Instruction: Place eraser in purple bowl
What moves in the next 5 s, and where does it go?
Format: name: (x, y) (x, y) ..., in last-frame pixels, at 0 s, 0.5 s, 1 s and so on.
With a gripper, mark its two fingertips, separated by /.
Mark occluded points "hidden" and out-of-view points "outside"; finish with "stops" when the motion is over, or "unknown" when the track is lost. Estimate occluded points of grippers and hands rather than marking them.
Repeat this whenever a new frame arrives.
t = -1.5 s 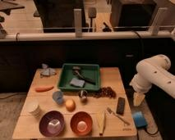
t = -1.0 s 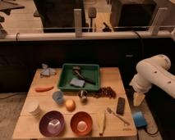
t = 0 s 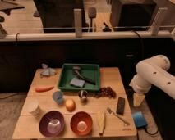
robot's right gripper: (135, 103)/(130, 83) (131, 107)/(124, 87) (130, 109)/(121, 90) (131, 111)/(120, 93) (131, 112)/(119, 95) (132, 112)/(118, 96) (132, 113)/(117, 97) (132, 113)/(116, 99) (131, 114)/(114, 101) (130, 115)/(113, 103) (129, 117)/(112, 104)

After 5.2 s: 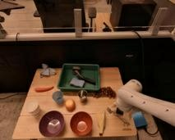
robot's right gripper: (128, 117)/(112, 105) (128, 119)/(112, 105) (128, 120)/(112, 105) (128, 120)/(113, 105) (126, 121)/(112, 105) (127, 121)/(114, 104) (127, 121)/(115, 104) (127, 122)/(114, 104) stops

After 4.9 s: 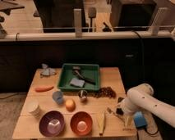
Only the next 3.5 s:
robot's right gripper: (126, 123)/(115, 105) (126, 123)/(115, 104) (125, 122)/(115, 104) (125, 122)/(115, 103) (125, 122)/(116, 103) (126, 119)/(114, 102) (125, 115)/(111, 101) (122, 109)/(113, 101)

